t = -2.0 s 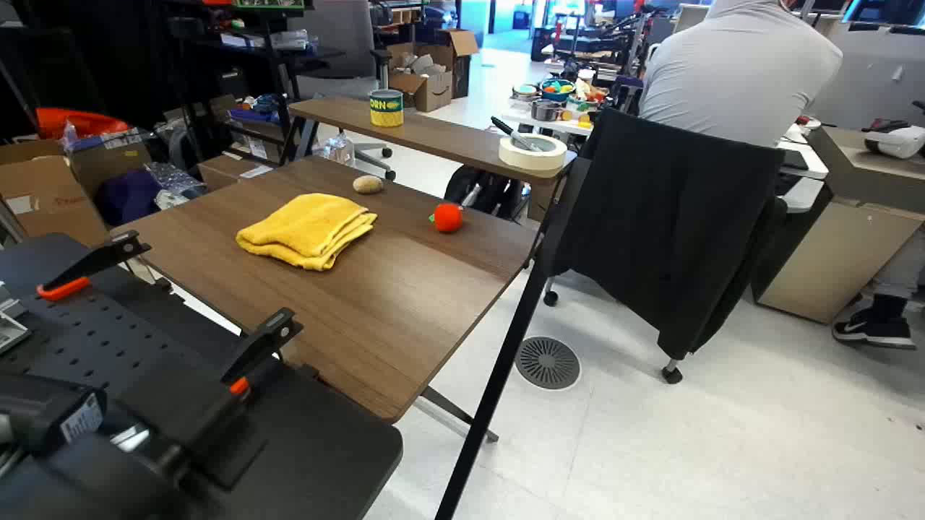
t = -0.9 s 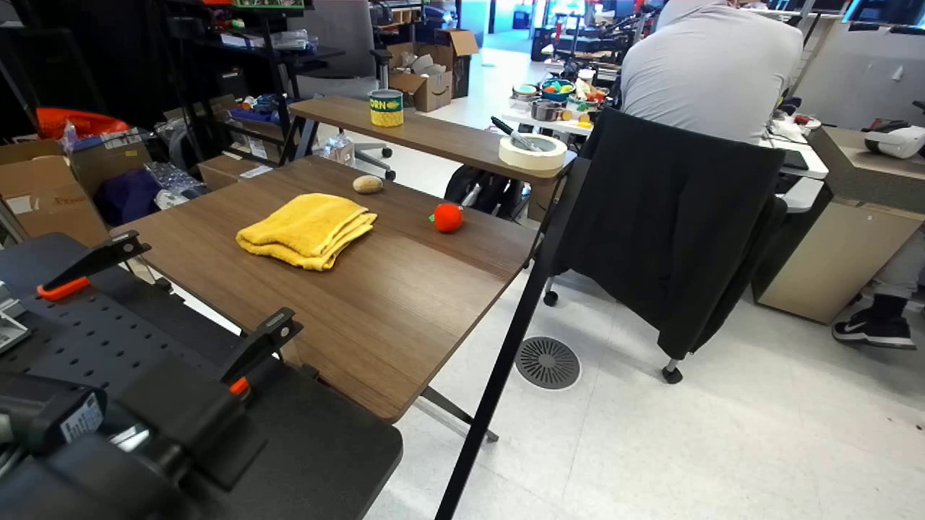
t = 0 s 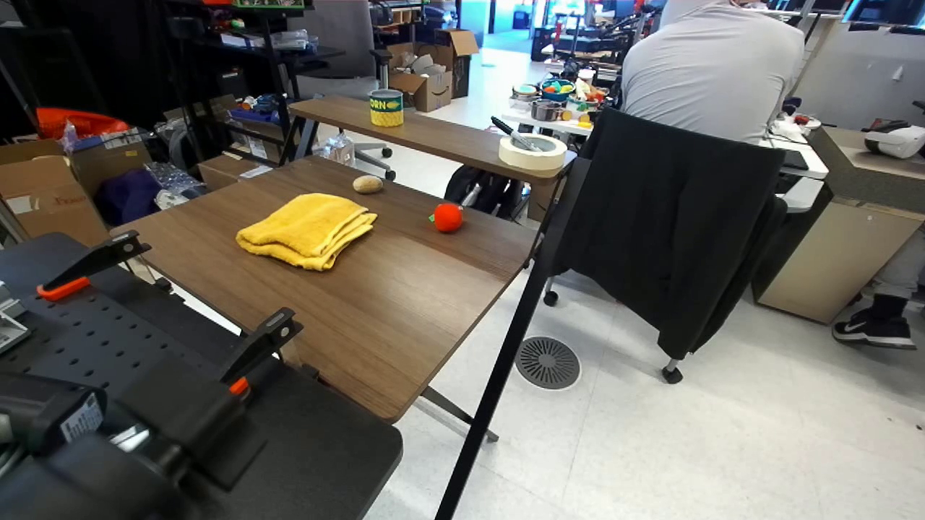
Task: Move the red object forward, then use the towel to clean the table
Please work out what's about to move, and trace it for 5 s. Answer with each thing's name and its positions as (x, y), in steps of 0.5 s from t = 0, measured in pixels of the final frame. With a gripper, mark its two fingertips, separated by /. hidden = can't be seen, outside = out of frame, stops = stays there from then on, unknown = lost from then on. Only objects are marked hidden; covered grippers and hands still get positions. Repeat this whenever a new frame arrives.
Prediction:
gripper: outside outside outside outside outside outside outside outside (391, 13)/outside (459, 119)/(437, 99) (481, 155)/(460, 136)

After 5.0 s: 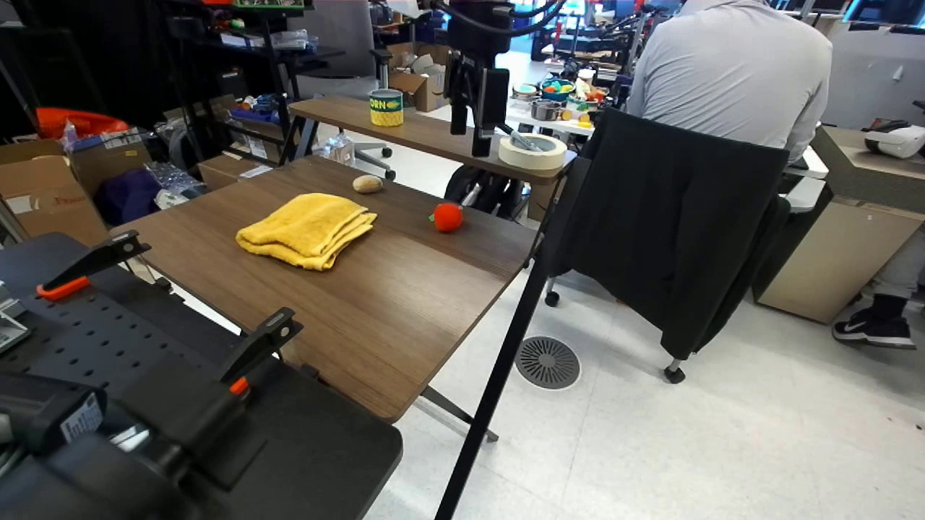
red plush tomato: (448, 218) (448, 218) (448, 218) (448, 218) (448, 218) (448, 218) (448, 218) (445, 214) (440, 217) (413, 261) (387, 305)
gripper: (481, 155)/(460, 136) (482, 152)/(460, 133) (489, 149)/(467, 129) (466, 191)/(444, 172) (467, 199)/(444, 181) (463, 208)/(440, 189) (459, 225)/(435, 205) (450, 226)/(438, 215) (448, 222)/(440, 214) (438, 266)/(429, 258) (397, 318)/(387, 307)

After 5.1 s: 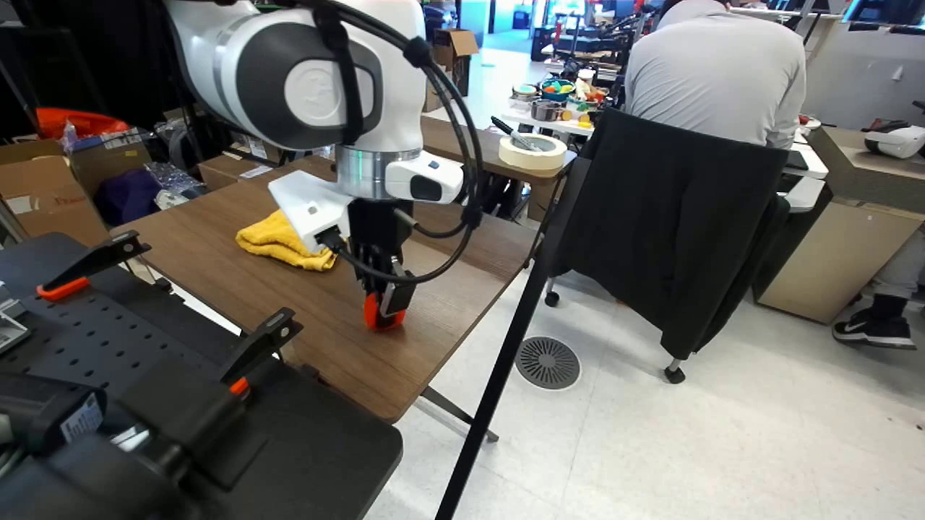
red plush tomato: (383, 311) (348, 333) (343, 325) stops
yellow folded towel: (308, 231) (308, 231) (308, 231) (308, 231) (308, 231) (308, 231) (308, 231) (308, 231) (312, 229) (308, 227) (264, 209)
gripper: (388, 323)/(378, 312) (352, 350)/(341, 332) (335, 324)/(313, 289) (333, 260)/(309, 228) (346, 209)/(320, 181) (344, 213)/(318, 185) (324, 196)/(297, 173) (326, 221)/(303, 204) (334, 229)/(311, 212) (330, 230)/(307, 214) (285, 221)/(257, 212)

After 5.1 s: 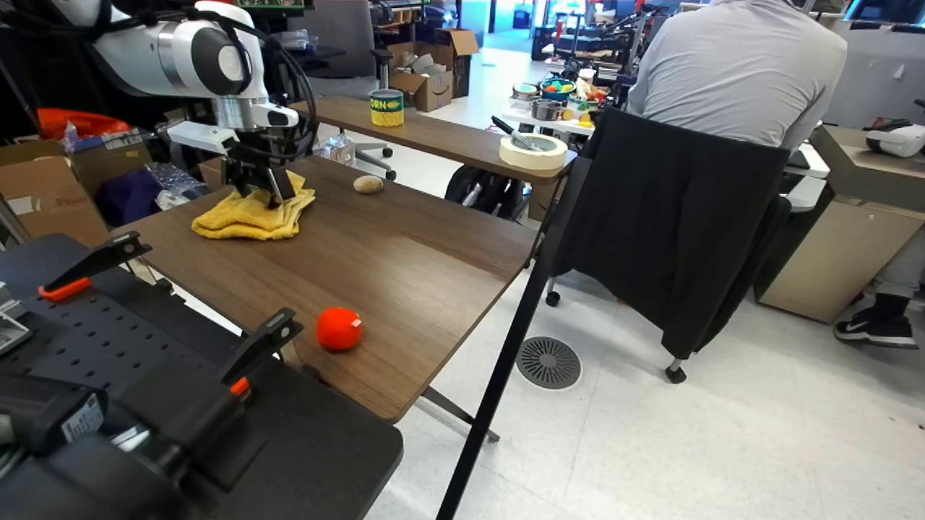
yellow folded towel: (257, 207) (272, 204) (287, 202) (277, 211) (243, 217) (214, 222) (228, 232) (259, 237) (292, 239) (321, 245) (365, 259)
gripper: (279, 219)/(251, 211) (294, 210)/(266, 202) (318, 213)/(292, 204) (300, 220)/(266, 217) (265, 217)/(225, 222) (235, 227)/(186, 228) (253, 244)/(208, 233) (296, 255)/(263, 235) (314, 254)/(284, 232) (348, 259)/(324, 234) (387, 270)/(369, 240)

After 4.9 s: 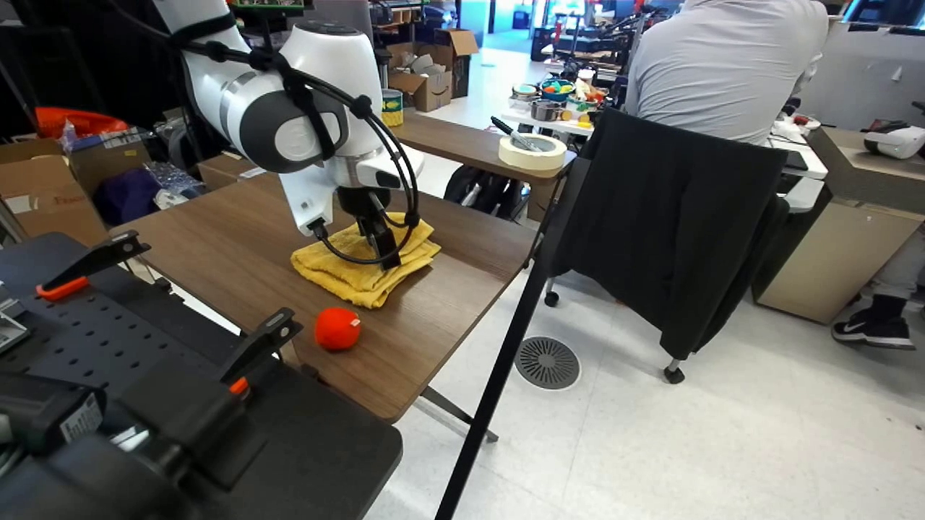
yellow folded towel: (366, 260) (364, 256) (415, 258) (447, 255) (448, 262) (443, 269) (445, 236) (408, 231) (337, 229) (286, 234) (250, 230)
gripper: (387, 271)/(369, 240) (384, 266)/(366, 236) (426, 260)/(418, 226) (468, 269)/(470, 232) (466, 282)/(464, 247) (462, 285)/(455, 249) (465, 243)/(462, 207) (426, 243)/(414, 212) (363, 242)/(341, 218) (315, 245)/(284, 229) (261, 241)/(223, 233)

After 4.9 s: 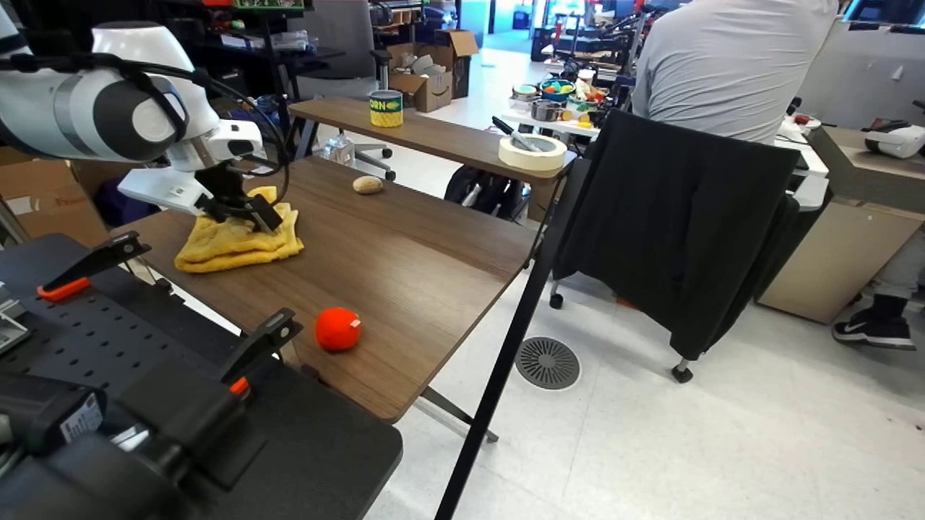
yellow folded towel: (241, 233) (274, 224) (306, 225) (306, 221) (301, 210) (295, 198) (285, 194) (269, 203) (224, 216) (244, 228) (299, 238)
gripper: (270, 242)/(234, 233) (294, 233)/(259, 222) (332, 233)/(301, 219) (328, 233)/(297, 219) (281, 214)/(249, 202) (292, 198)/(262, 185) (315, 202)/(287, 188) (296, 209)/(260, 204) (243, 218)/(198, 220) (260, 232)/(215, 231) (329, 250)/(291, 239)

